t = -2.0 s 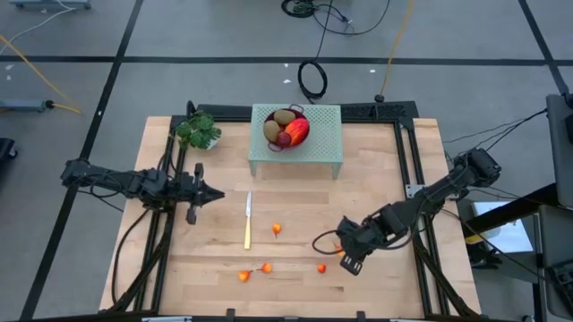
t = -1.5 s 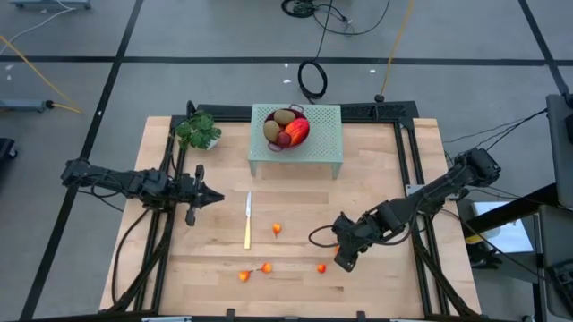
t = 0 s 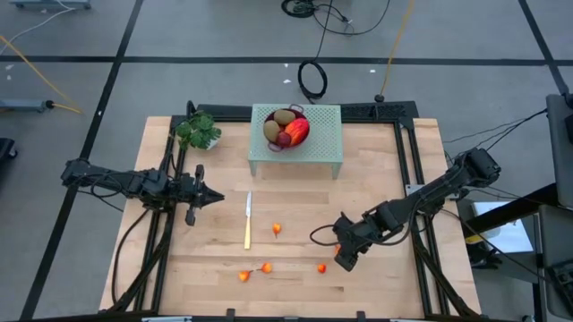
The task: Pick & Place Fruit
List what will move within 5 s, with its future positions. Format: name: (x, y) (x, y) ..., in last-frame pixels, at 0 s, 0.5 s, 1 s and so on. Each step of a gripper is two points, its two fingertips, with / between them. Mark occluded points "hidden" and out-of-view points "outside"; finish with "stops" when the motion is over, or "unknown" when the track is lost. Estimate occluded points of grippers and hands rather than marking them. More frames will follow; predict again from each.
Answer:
robot's right gripper: (341, 261)/(347, 253) (338, 257)/(344, 248) (338, 258)/(345, 249) (337, 258)/(343, 248) (339, 251)/(344, 240) (332, 256)/(330, 243) (329, 258)/(327, 245) (330, 263)/(327, 250) (328, 258)/(326, 245) (334, 270)/(331, 256) (344, 270)/(339, 257)

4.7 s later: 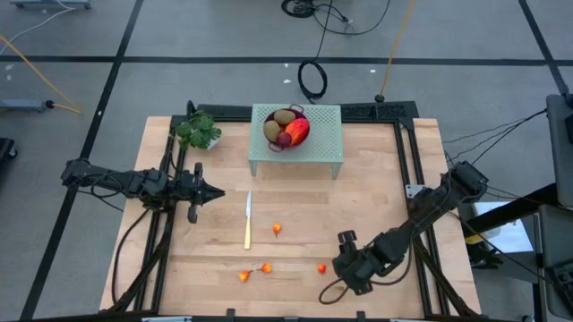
red-yellow cherry: hidden hidden hidden hidden hidden hidden hidden hidden (303, 196) (300, 174) (296, 148)
robot's right gripper: (343, 272)/(339, 258) (346, 269)/(340, 256) (350, 271)/(343, 259) (347, 272)/(341, 260) (347, 272)/(341, 260) (347, 269)/(341, 258) (345, 268)/(341, 261) (336, 256)/(333, 248) (304, 210)/(306, 202) (289, 160)/(292, 153) (294, 119)/(299, 113)

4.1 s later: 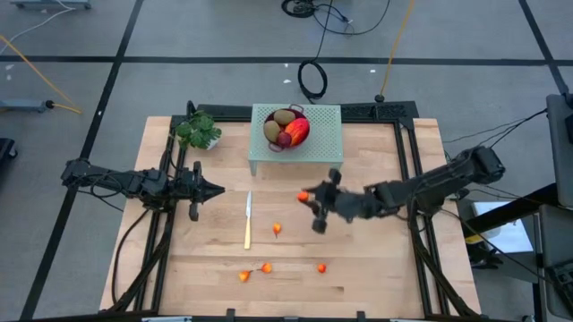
red-yellow cherry: (303, 196) (299, 169) (295, 142) (291, 115) (291, 116) (290, 121) (290, 123) (290, 122) (290, 123) (286, 124) (283, 124)
robot's right gripper: (300, 199)/(303, 191) (289, 149)/(293, 142) (296, 116)/(300, 110) (288, 118)/(292, 111) (288, 121)/(292, 114) (288, 125)/(292, 118) (287, 127)/(291, 120) (287, 126)/(291, 119) (288, 126)/(291, 119) (287, 128)/(292, 117) (293, 141)/(295, 131)

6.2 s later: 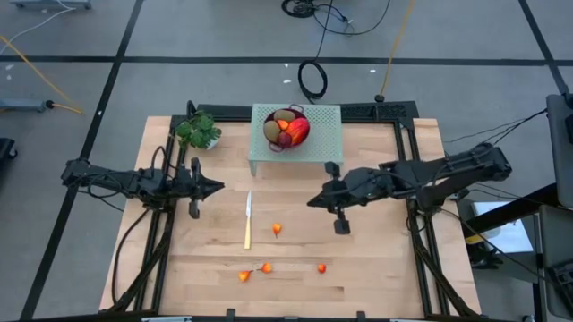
robot's left gripper: (225, 185)/(225, 186) (229, 180)/(229, 181) (247, 181)/(247, 183) (264, 205)/(264, 206) (272, 250)/(273, 251) (252, 278)/(253, 279) (249, 284)/(249, 284) (245, 286)/(245, 286) (247, 275)/(253, 282) (240, 268)/(253, 283) (237, 267)/(248, 281)
robot's right gripper: (308, 204)/(308, 204) (340, 195)/(340, 195) (372, 186)/(372, 186) (384, 190)/(384, 190) (386, 190)/(386, 190) stops

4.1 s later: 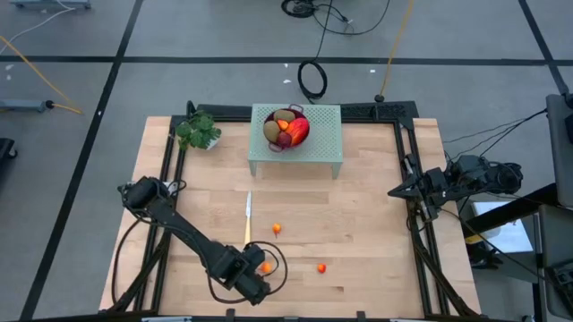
robot's left gripper: (246, 272)/(255, 282) (239, 268)/(252, 282) (240, 268)/(250, 283) (234, 272)/(244, 286) (235, 271)/(245, 285) (236, 269)/(247, 282) (237, 267)/(247, 281) (240, 272)/(244, 278) (250, 279)/(253, 284) (288, 262)/(292, 268) (311, 221)/(314, 229)

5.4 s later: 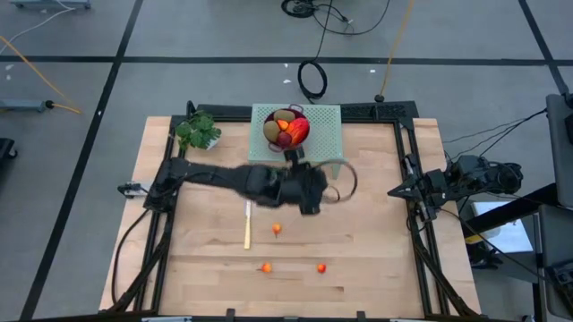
robot's left gripper: (317, 167)/(320, 175) (307, 117)/(309, 125) (295, 108)/(299, 114) (291, 115)/(295, 120) (286, 121)/(290, 126) (285, 119)/(289, 125) (287, 116)/(293, 124) (285, 113)/(292, 122) (281, 128)/(287, 136) (290, 186)/(294, 192) (294, 230)/(297, 236)

